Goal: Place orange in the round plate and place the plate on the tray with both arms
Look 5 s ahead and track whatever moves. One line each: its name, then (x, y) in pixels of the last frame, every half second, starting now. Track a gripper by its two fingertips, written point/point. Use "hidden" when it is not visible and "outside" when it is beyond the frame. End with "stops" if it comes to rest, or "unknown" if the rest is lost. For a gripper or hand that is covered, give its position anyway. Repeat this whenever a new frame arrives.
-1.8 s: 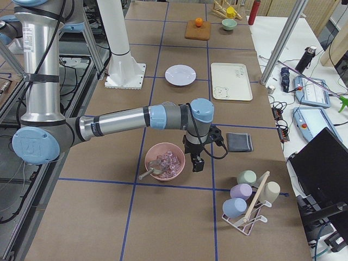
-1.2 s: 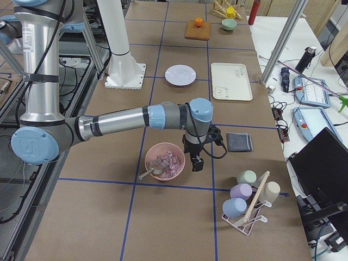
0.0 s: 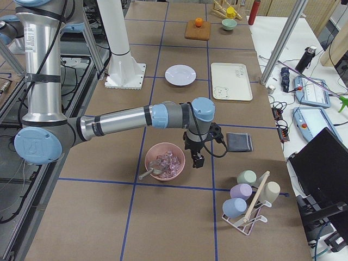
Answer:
orange: (199, 22) (199, 22) (199, 22) (199, 22) (199, 22) (199, 22) (199, 22) (199, 22) (199, 22) (204, 24) (198, 42)
robot's left gripper: outside outside/(194, 1) (198, 6)/(196, 10) (202, 13)/(201, 18) (202, 17)/(201, 22) (201, 19)/(200, 24) (201, 21)/(199, 25) (200, 22)/(199, 27) (199, 23)/(198, 28) (204, 25)/(204, 29) (201, 36)/(203, 40)
robot's right gripper: (187, 148)/(195, 165) (188, 147)/(196, 163) (189, 147)/(198, 163) (189, 146)/(198, 162) (188, 146)/(197, 161) (187, 146)/(196, 162) (187, 146)/(196, 162) (187, 146)/(196, 162) (187, 146)/(196, 162) (188, 143)/(196, 158) (192, 129)/(198, 144)

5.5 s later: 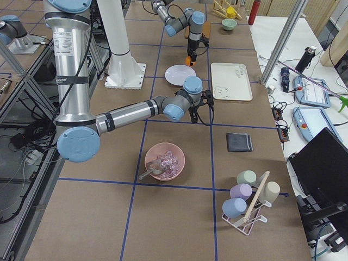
orange: (190, 61) hidden hidden hidden hidden (181, 74) (181, 74) (181, 74) (181, 74) (184, 72) (192, 67)
round white plate: (181, 75) (181, 75) (181, 75) (181, 75) (181, 75) (181, 75) (181, 75) (181, 75) (181, 75) (184, 72) (190, 67)
robot's left gripper: (189, 60)/(191, 65) (180, 71)/(182, 77) (178, 73)/(179, 79) (185, 69)/(187, 75) (193, 50)/(196, 54) (196, 44)/(200, 48) (196, 44)/(200, 48) (196, 44)/(200, 47) (196, 43)/(200, 46) stops
robot's right gripper: (190, 108)/(194, 122) (189, 94)/(190, 107) (185, 86)/(186, 98) (180, 80)/(181, 91) (179, 77)/(178, 89) (184, 75)/(180, 87) (183, 76)/(179, 88) (182, 78)/(178, 88) (179, 80)/(176, 87) (178, 80)/(177, 82) (183, 74)/(183, 75)

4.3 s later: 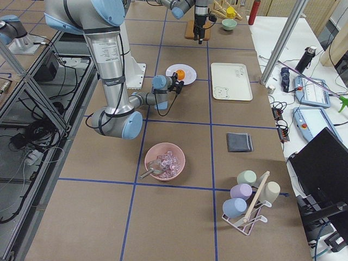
orange: (181, 74) (188, 69) (197, 65) (214, 69) (232, 74) (235, 77) (236, 79) stops
round white plate: (181, 74) (187, 70) (194, 66) (211, 70) (227, 74) (231, 77) (232, 78) stops
robot's left gripper: (196, 42)/(200, 46) (196, 42)/(200, 45) (196, 40)/(200, 43) (195, 39)/(199, 41) (195, 38)/(199, 41) (194, 39)/(198, 42) (194, 39)/(198, 42) (194, 38)/(198, 41) (196, 32)/(199, 35) (197, 21)/(198, 25) (199, 9)/(198, 14)
robot's right gripper: (178, 82)/(177, 84) (179, 78)/(179, 79) (188, 70)/(188, 71) (202, 70)/(202, 71) (220, 76)/(220, 76) (225, 78)/(224, 80) (220, 70)/(213, 79) (215, 70)/(208, 82) (228, 85)/(222, 99) (239, 114)/(238, 131) (232, 135)/(237, 153)

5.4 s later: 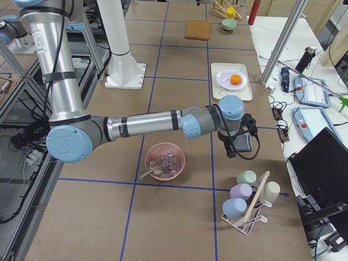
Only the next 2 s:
robot's right gripper: (222, 137)/(228, 154) (216, 138)/(223, 154) (212, 141)/(219, 157) (209, 141)/(216, 156) (209, 138)/(216, 153)

